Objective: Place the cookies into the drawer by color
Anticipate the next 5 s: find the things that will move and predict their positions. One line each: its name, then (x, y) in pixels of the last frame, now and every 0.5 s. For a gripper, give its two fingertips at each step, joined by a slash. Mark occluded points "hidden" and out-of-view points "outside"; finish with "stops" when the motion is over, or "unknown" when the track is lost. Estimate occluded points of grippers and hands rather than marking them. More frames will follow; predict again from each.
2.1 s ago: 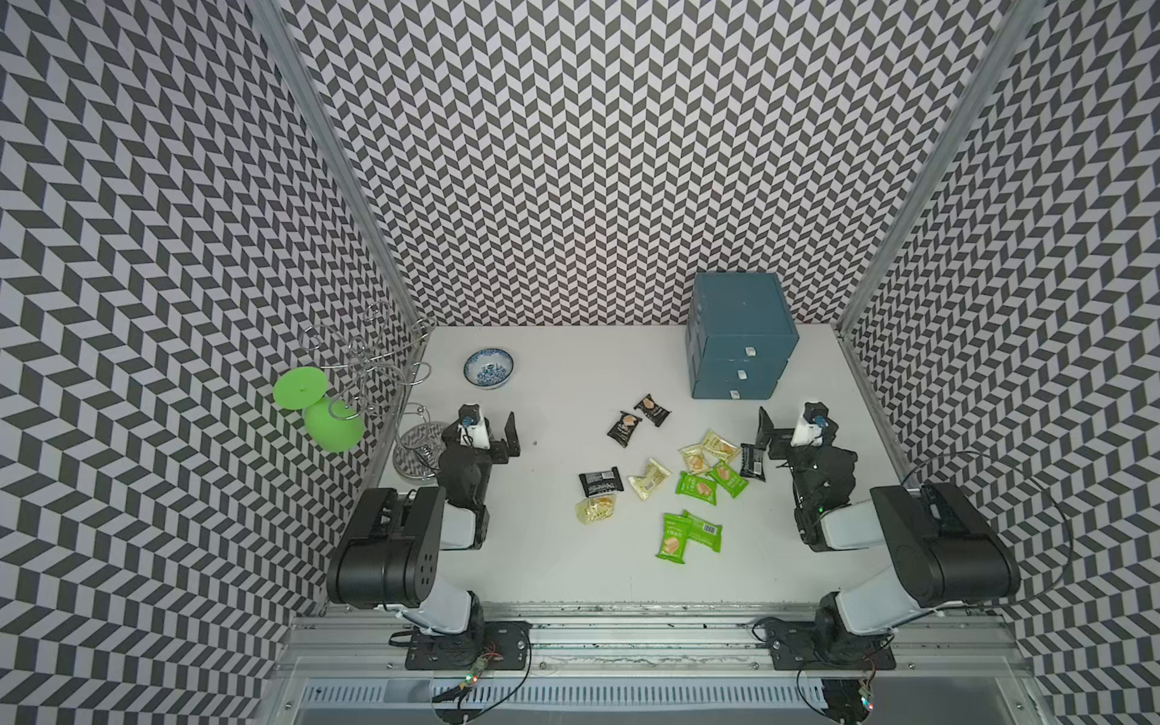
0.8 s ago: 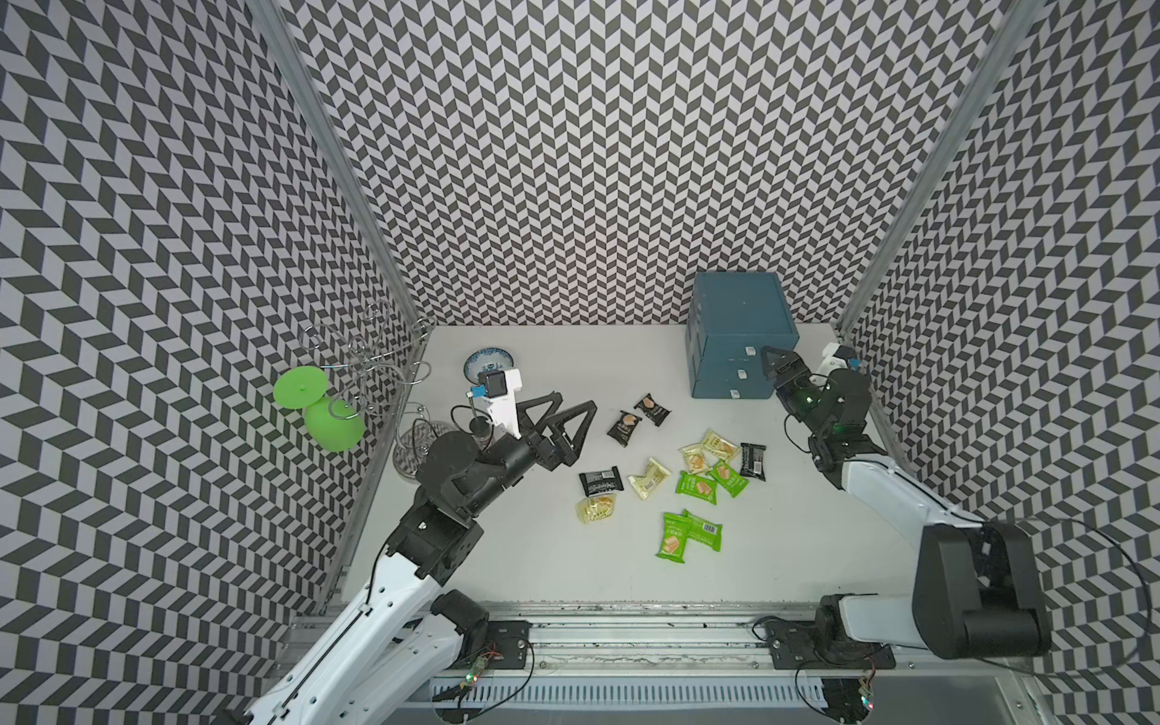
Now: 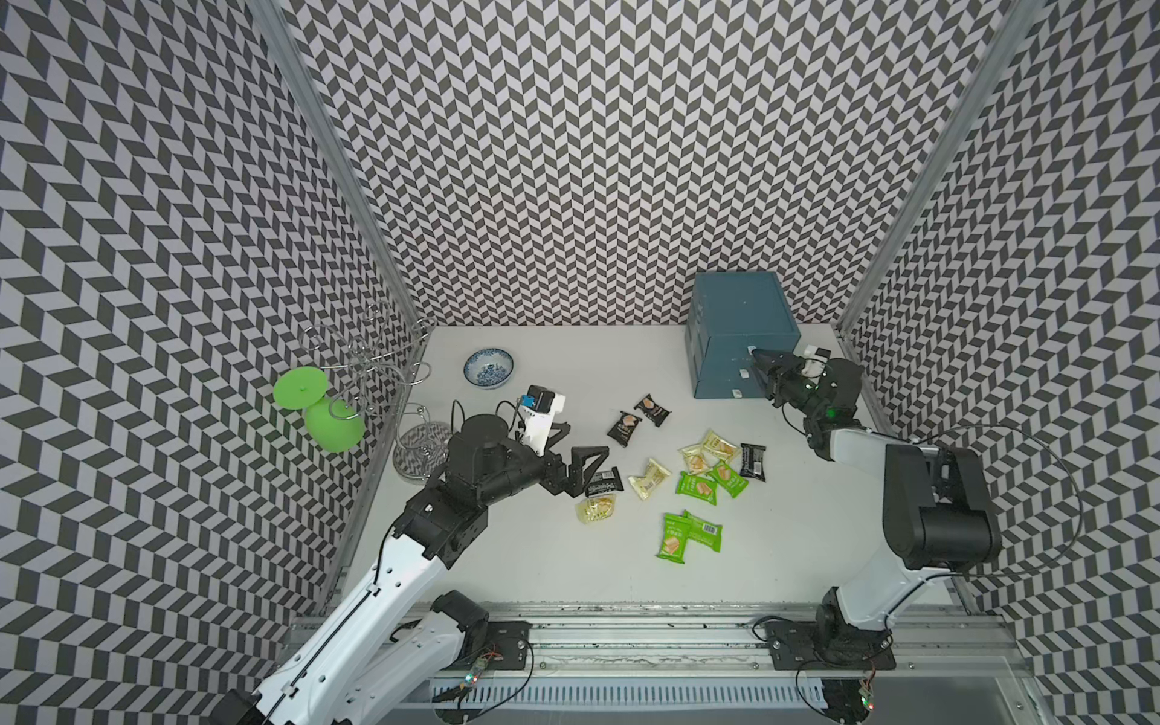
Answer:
teal top drawer: (745, 328) (745, 328) (746, 335) (748, 343) (750, 353) (752, 364) stops
robot's left gripper: (571, 428)/(608, 451) (565, 435)/(603, 460) (560, 432)/(599, 455) (557, 431)/(596, 454) (556, 432)/(596, 454) (554, 431)/(594, 453) (553, 431)/(593, 452) (546, 428)/(587, 447) (518, 420)/(564, 431) (508, 418)/(555, 426) (507, 418)/(555, 426)
robot's right gripper: (754, 350)/(753, 364) (757, 345)/(755, 358) (750, 352)/(750, 354) (754, 365)/(753, 366) (759, 387)/(759, 388) (756, 397)/(756, 401) (768, 389)/(770, 404) (725, 385)/(736, 391) (609, 433)/(634, 425) (588, 474)/(627, 452) (576, 483)/(618, 465)

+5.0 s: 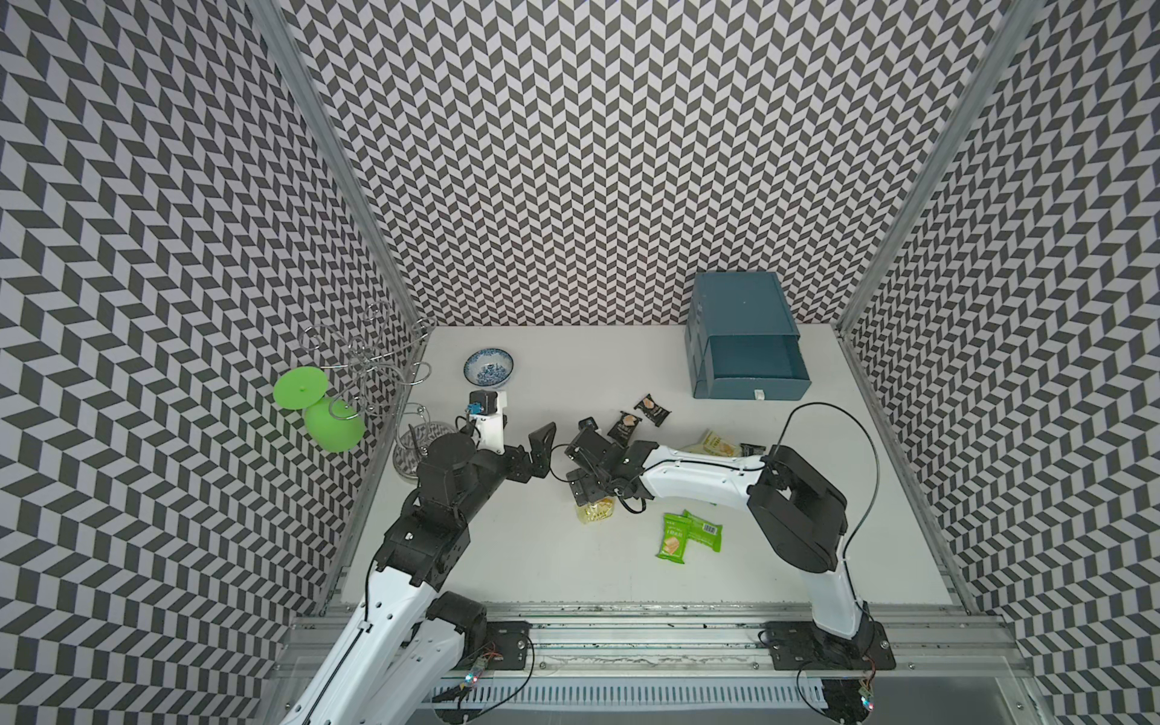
black cookie packet: (596, 484) (596, 486) (600, 487) (604, 473) hidden hidden hidden hidden hidden hidden (739, 363)
robot's left gripper: (507, 418)/(555, 426) (506, 417)/(554, 426) (506, 417)/(553, 426) (506, 417)/(553, 426) (509, 418)/(556, 428) (542, 422)/(580, 449) stops
robot's right gripper: (577, 483)/(618, 465) (580, 486)/(617, 473) (589, 485)/(617, 476) (592, 458)/(618, 451) (618, 384)/(648, 378) (719, 303)/(748, 308) (745, 319)/(772, 326) (744, 320)/(770, 327) (744, 322)/(772, 328) (732, 348)/(760, 353) (728, 346)/(763, 352)

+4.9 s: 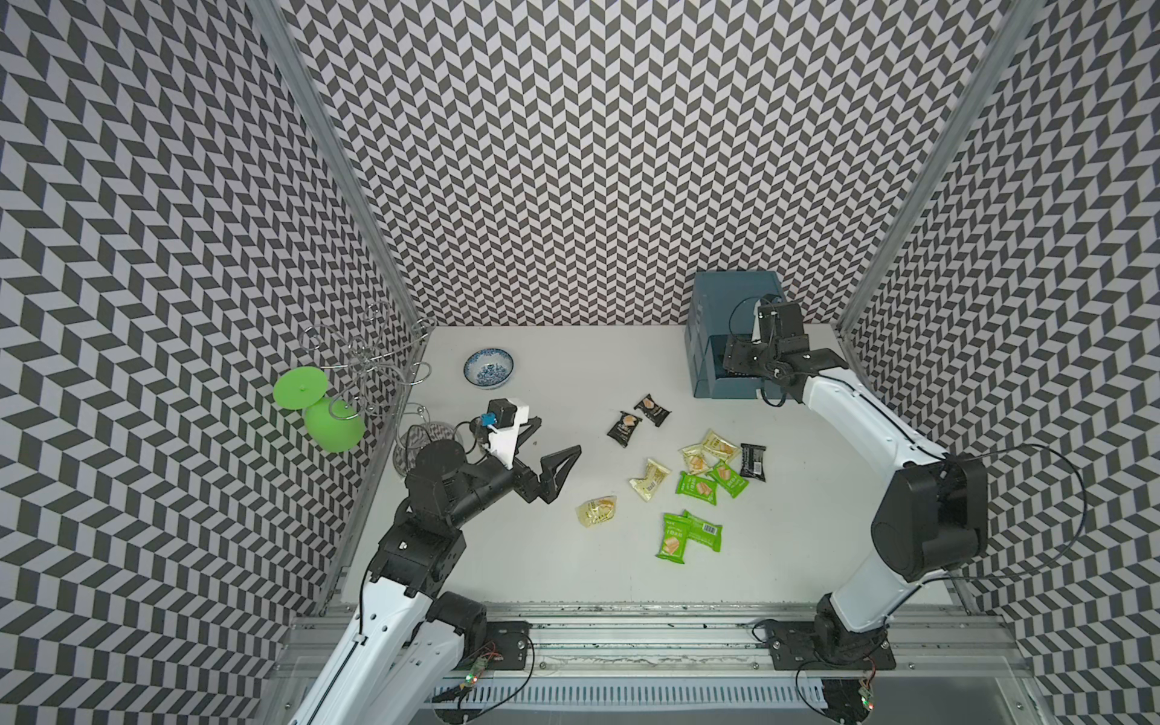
black cookie packet: (752, 460) (752, 460) (752, 460) (752, 460) (752, 460) (752, 460) (753, 461) (759, 452) (779, 414) (783, 357) (756, 348)
robot's right gripper: (728, 347)/(762, 353) (754, 312)/(793, 320) (778, 382)/(817, 393) (749, 441)/(791, 454) (740, 454)/(779, 465) (743, 458)/(775, 468) (746, 458)/(768, 465) (754, 457)/(772, 463) (774, 416)/(792, 423) (777, 347)/(796, 355) (747, 337)/(767, 344)

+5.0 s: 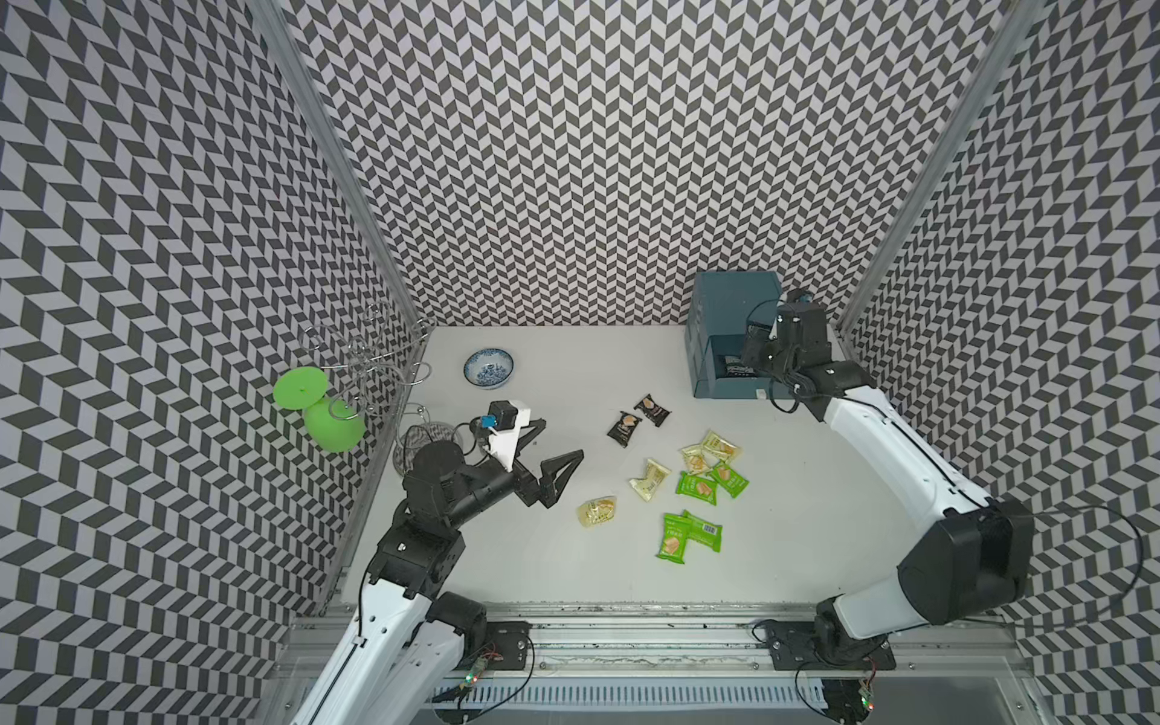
black cookie packet: (756, 348) (752, 357) hidden (776, 366) stops
black packet with cookie picture: (623, 428) (623, 428) (623, 428) (623, 428) (623, 428) (624, 429) (625, 431) (629, 415) (662, 361) (709, 335) (731, 343)
robot's left gripper: (546, 423)/(582, 454) (546, 423)/(582, 454) (550, 423)/(586, 451) (584, 400)/(623, 415) (623, 395)/(659, 412) (616, 412)/(646, 428) (622, 424)/(635, 430) (627, 407)/(642, 414) (661, 348)/(678, 356) (710, 315)/(727, 323) (737, 335)/(752, 340)
robot's right gripper: (747, 337)/(767, 344) (743, 345)/(767, 353) (748, 334)/(778, 342) (761, 386)/(786, 386) (754, 451)/(771, 444) (751, 465)/(767, 455) (751, 462)/(769, 456) (755, 466)/(775, 463) (749, 481)/(774, 482) stops

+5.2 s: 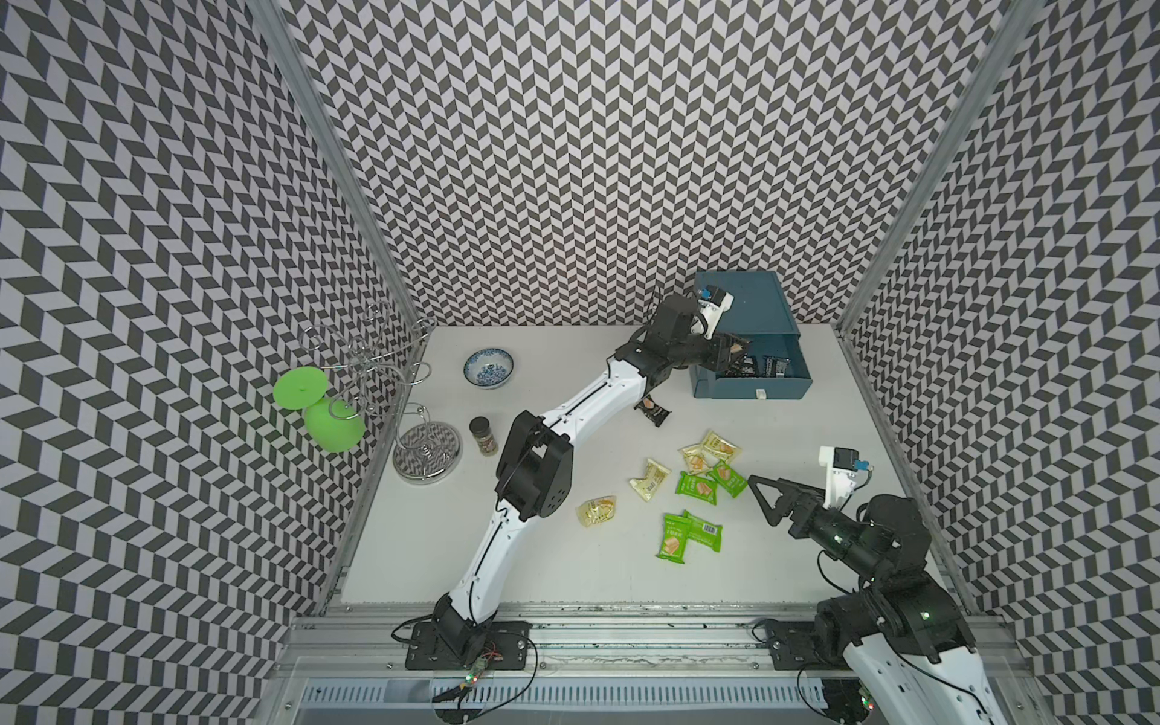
black packet with cookie picture: (734, 352) (758, 366) stops
black packet with cookie picture: (651, 410) (651, 410) (651, 410) (651, 410) (651, 410) (651, 410) (650, 411) (645, 415) (637, 409) (658, 373) (714, 323)
robot's left gripper: (737, 341)/(752, 346) (747, 345)/(771, 357) (744, 339)/(771, 355) (683, 308)/(714, 316) (643, 379)/(660, 373) (646, 406)/(666, 396) (641, 411)/(660, 403) (634, 412)/(646, 408) (625, 415)/(636, 412) (636, 361)/(650, 357) (706, 320)/(720, 315)

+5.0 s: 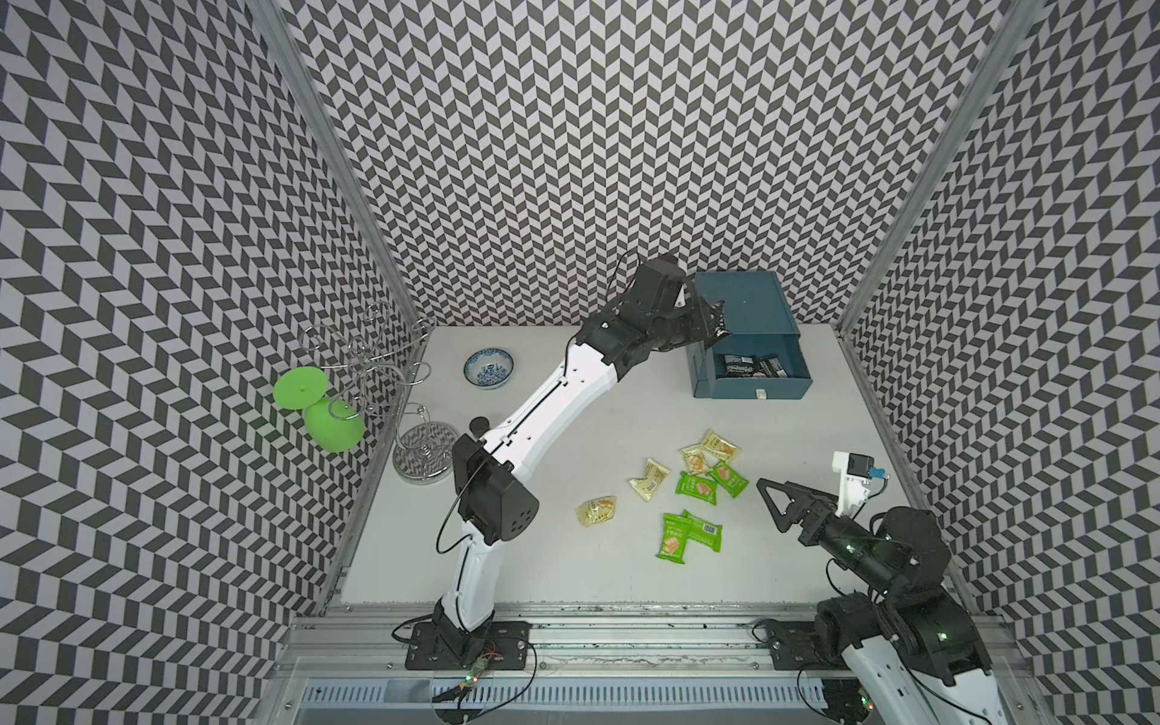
teal top drawer: (752, 364) (752, 364) (752, 364) (752, 364) (752, 364) (752, 364) (752, 364) (752, 364) (751, 358) (748, 343) (745, 329)
black packet with cookie picture: (714, 323) (738, 346) (733, 353) (725, 356) (720, 357) (720, 357) (720, 357) (720, 356) (719, 351) (718, 343) hidden
robot's left gripper: (706, 320)/(720, 315) (734, 344)/(749, 340) (734, 350)/(749, 346) (731, 331)/(758, 330) (639, 343)/(680, 381) (558, 424)/(603, 456) (562, 450)/(604, 481) stops
robot's right gripper: (758, 481)/(783, 485) (758, 483)/(784, 487) (759, 484)/(784, 488) (759, 480)/(786, 486) (741, 425)/(763, 443) (764, 377)/(779, 407) (759, 386)/(765, 405) (756, 393)/(758, 401) (757, 384)/(758, 386) (754, 366)/(754, 368) (749, 350)/(750, 352)

